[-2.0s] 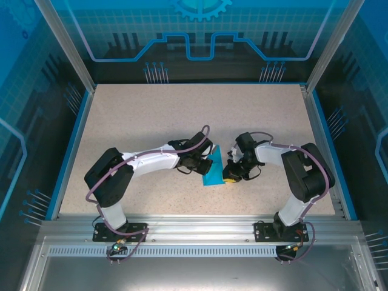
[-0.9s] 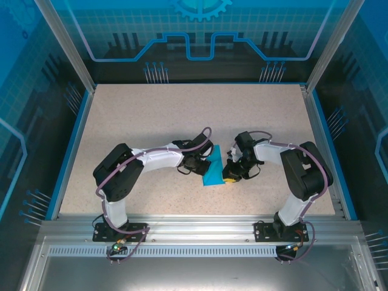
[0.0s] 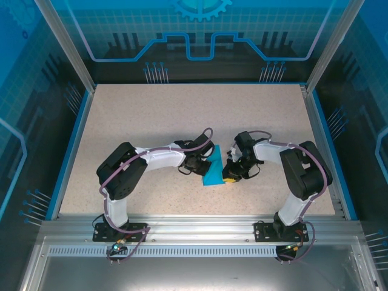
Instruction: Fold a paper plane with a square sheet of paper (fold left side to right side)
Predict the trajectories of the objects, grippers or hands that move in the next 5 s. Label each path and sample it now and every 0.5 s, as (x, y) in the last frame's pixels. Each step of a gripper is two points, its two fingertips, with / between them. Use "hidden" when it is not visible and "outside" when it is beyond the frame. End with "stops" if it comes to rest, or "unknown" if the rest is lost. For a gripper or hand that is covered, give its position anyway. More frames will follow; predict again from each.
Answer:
robot's left gripper: (202, 170)/(203, 170) (203, 169)/(203, 169) (203, 169)/(203, 169) (203, 169)/(203, 169) (203, 169)/(204, 170) (203, 169)/(204, 170) (203, 169)/(204, 170) (200, 167)/(206, 170) (209, 166)/(216, 170) (210, 177)/(216, 180) (206, 184)/(211, 186)
robot's right gripper: (223, 180)/(225, 180) (223, 180)/(225, 181) (223, 180)/(225, 181) (223, 176)/(225, 176) (214, 161)/(215, 161) (211, 164)/(211, 164) (213, 166)/(214, 167) stops

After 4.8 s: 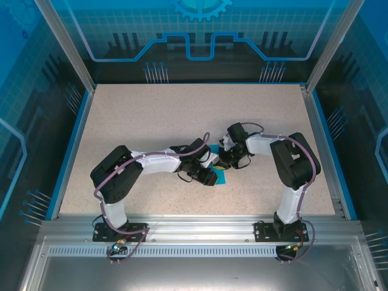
robot's left gripper: (208, 180)/(214, 183) (202, 188)/(206, 190) (204, 181)/(209, 182) (206, 182)/(209, 183) (205, 183)/(207, 184) (205, 183)/(207, 184) (205, 183)/(207, 184) (205, 183)/(207, 183) (206, 182)/(207, 183) (216, 173)/(218, 174) (212, 177)/(214, 177)
robot's right gripper: (213, 167)/(214, 167) (213, 167)/(214, 167) (213, 167)/(214, 167) (213, 167)/(214, 167) (216, 167)/(216, 167) (210, 176)/(210, 176) (212, 175)/(212, 175) (218, 169)/(218, 169) stops

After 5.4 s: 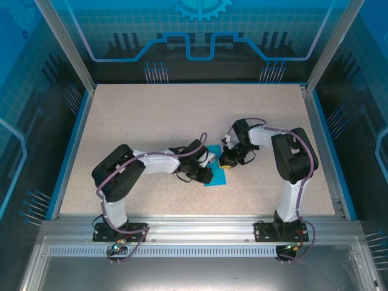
blue sheet of paper: (213, 165) (212, 164) (213, 164) (213, 164) (213, 164) (215, 158) (218, 115) (215, 105) (211, 111) (204, 127) (193, 150)
robot's left gripper: (209, 180)/(210, 181) (198, 188)/(200, 189) (197, 159)/(207, 160) (204, 163)/(207, 164) (204, 163)/(204, 163) (194, 155)/(204, 156) (189, 124)/(201, 126) (202, 115)/(206, 117) (203, 116)/(203, 116) (201, 134)/(201, 134) (191, 153)/(192, 153)
robot's right gripper: (220, 167)/(220, 167) (219, 166)/(220, 166) (223, 142)/(233, 146) (225, 154)/(234, 158) (215, 160)/(223, 164) (215, 159)/(215, 159) (224, 116)/(224, 116) (219, 108)/(219, 108) (220, 114)/(220, 112) (243, 131)/(261, 134) (257, 148)/(278, 154)

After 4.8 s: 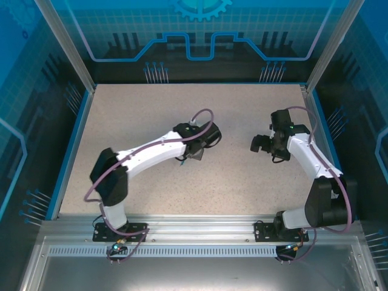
blue sheet of paper: (192, 147) (195, 156) (196, 156) (196, 156) (196, 156) (196, 156) (196, 156) (196, 156) (195, 156) (196, 157) (198, 159)
robot's left gripper: (187, 149)/(188, 149) (198, 158)/(208, 161) (186, 141)/(204, 138) (169, 151)/(184, 144) (174, 154)/(187, 148) (178, 154)/(190, 148) (183, 155)/(192, 150) (184, 157)/(193, 152) (183, 157)/(193, 152) (184, 157)/(192, 154) (185, 158)/(189, 156)
robot's right gripper: (255, 149)/(276, 155) (258, 150)/(279, 157) (228, 146)/(241, 150) (197, 141)/(206, 143) (198, 143)/(207, 144) stops

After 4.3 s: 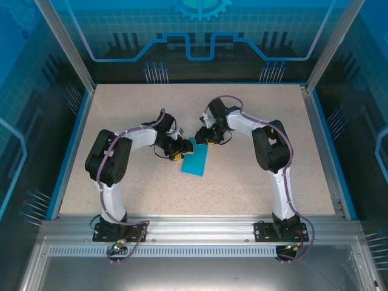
blue sheet of paper: (195, 156) (197, 158) (199, 160) (201, 162) stops
robot's left gripper: (184, 157)/(192, 153) (185, 157)/(190, 155) (187, 159)/(188, 159) (191, 164)/(191, 164) (190, 166)/(190, 166) (190, 166)/(190, 166) (190, 166)/(190, 165) (181, 156)/(190, 151) (199, 155)/(205, 152) (199, 158)/(205, 157) (199, 159)/(204, 157)
robot's right gripper: (197, 144)/(205, 144) (197, 144)/(205, 144) (195, 143)/(206, 143) (206, 162)/(217, 154) (197, 188)/(203, 173) (190, 181)/(194, 171) (192, 177)/(192, 177) (196, 180)/(196, 180) (197, 180)/(197, 180) (197, 180)/(197, 180) (201, 174)/(201, 174)

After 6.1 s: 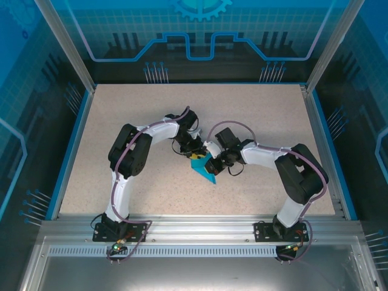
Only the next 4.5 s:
robot's left gripper: (199, 159)/(204, 158) (199, 159)/(204, 158) (199, 159)/(204, 158) (199, 159)/(204, 158) (199, 159)/(204, 157) (195, 152)/(202, 150) (198, 164)/(203, 163) (198, 168)/(203, 166) stops
robot's right gripper: (206, 169)/(206, 169) (209, 169)/(209, 169) (209, 169)/(209, 169) (209, 169)/(209, 169) (209, 169)/(209, 169) (209, 169)/(209, 169) (209, 169)/(209, 169) (209, 169)/(209, 169) (209, 169)/(209, 169) (213, 166)/(216, 165)

